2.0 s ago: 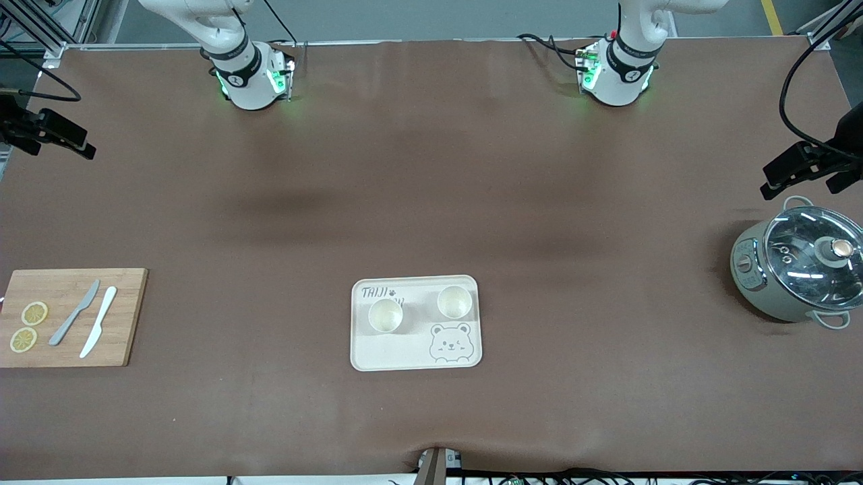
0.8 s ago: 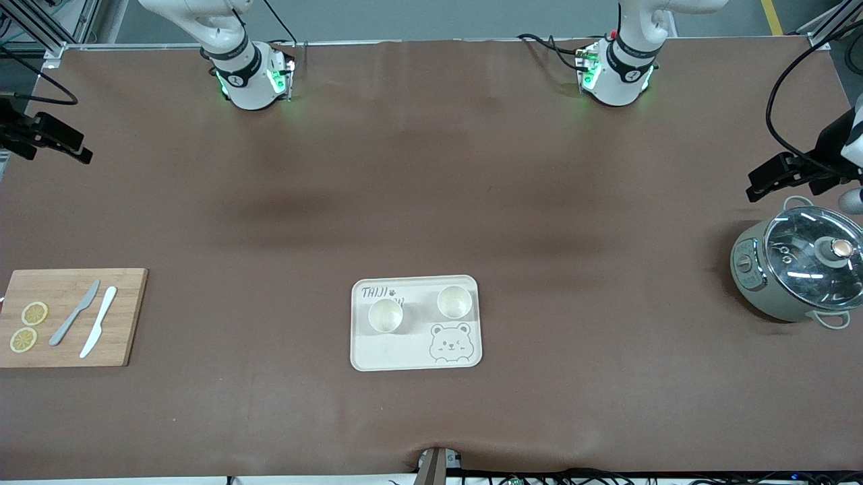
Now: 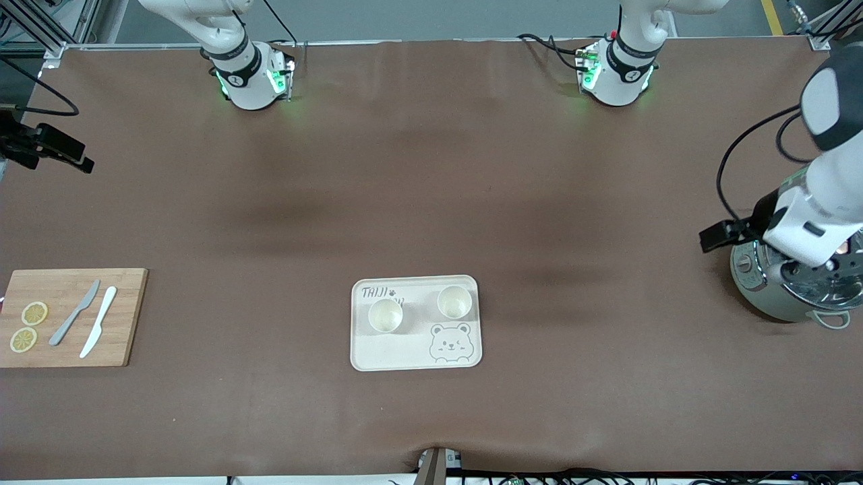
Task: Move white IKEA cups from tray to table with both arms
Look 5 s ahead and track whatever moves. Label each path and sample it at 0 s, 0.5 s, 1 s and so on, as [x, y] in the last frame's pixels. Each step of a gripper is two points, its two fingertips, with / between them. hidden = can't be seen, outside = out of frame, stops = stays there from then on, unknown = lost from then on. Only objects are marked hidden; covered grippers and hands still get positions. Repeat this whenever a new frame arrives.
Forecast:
white cup: [454, 302] [454, 302] [454, 302] [454, 302] [454, 302] [454, 302] [454, 302] [454, 302] [452, 303] [456, 311] [479, 323]
robot's left gripper: [704, 249]/[755, 241] [657, 292]/[702, 280] [599, 320]/[639, 303] [542, 332]/[579, 313] [489, 321]/[524, 304] [464, 310]/[498, 294] [452, 304]/[485, 288] [455, 302]/[476, 290] [461, 298]/[463, 297] [462, 305]/[463, 304] [490, 318]/[491, 317]
robot's right gripper: [40, 165]/[91, 169] [68, 170]/[116, 171] [173, 214]/[217, 216] [246, 221]/[291, 225] [307, 232]/[351, 240] [330, 278]/[370, 286] [343, 300]/[380, 308] [344, 305]/[380, 313] [351, 310]/[386, 317] [353, 312]/[388, 319] [360, 315]/[384, 319]

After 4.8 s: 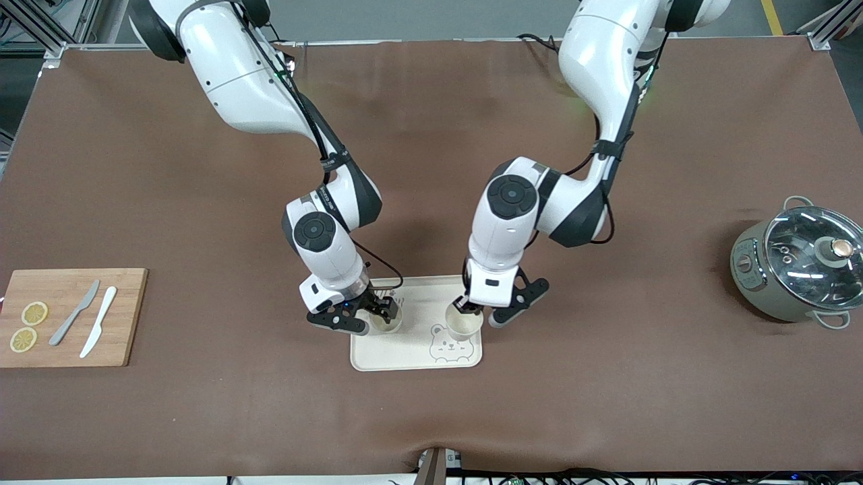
white cup: [386, 315] [385, 317] [384, 320] [359, 328] [301, 326] [241, 319] [192, 319] [178, 322] [192, 327] [197, 330] [200, 331]
white cup: [464, 319] [504, 328] [556, 331] [610, 331] [650, 330] [664, 326] [662, 324] [661, 322] stops
robot's left gripper: [475, 311]/[476, 311] [513, 321]/[514, 320] [567, 323]/[568, 322] [622, 324]/[623, 323] [670, 326]/[672, 325] [682, 322]/[683, 321] [679, 322]/[680, 321] [676, 319]/[677, 319] [671, 320]/[680, 317] [668, 327]/[703, 319] [696, 327]/[736, 318]
robot's right gripper: [355, 313]/[387, 319] [370, 318]/[376, 319] [373, 319]/[374, 319] [359, 326]/[361, 326] [293, 329]/[294, 329] [207, 320]/[209, 320] [149, 321]/[151, 320] [163, 333]/[164, 333] [181, 336]/[183, 336] [184, 339]/[185, 338] [188, 339]/[190, 338]

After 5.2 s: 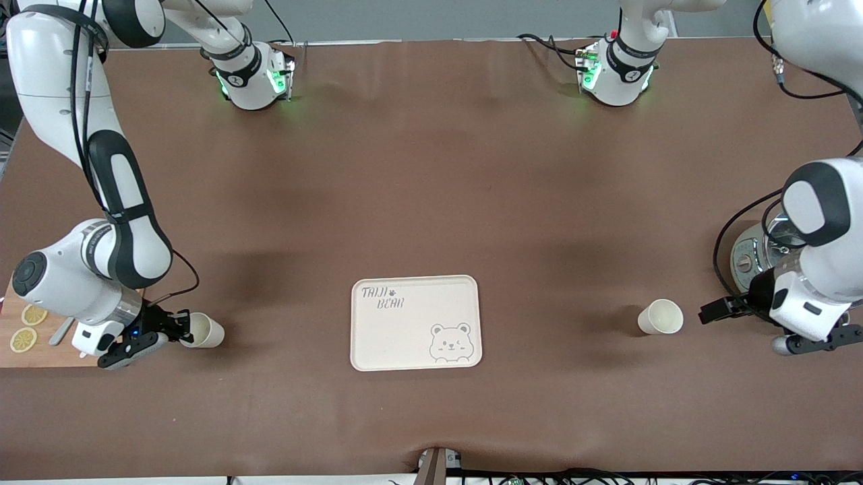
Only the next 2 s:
robot's left gripper: [703, 320]/[745, 311] [732, 293]/[780, 286] [750, 268]/[802, 261] [766, 252]/[821, 246] [783, 222]/[840, 215]
robot's right gripper: [189, 339]/[190, 339] [180, 345]/[201, 334] [162, 347]/[196, 330] [120, 264]/[164, 253] [53, 167]/[107, 156]

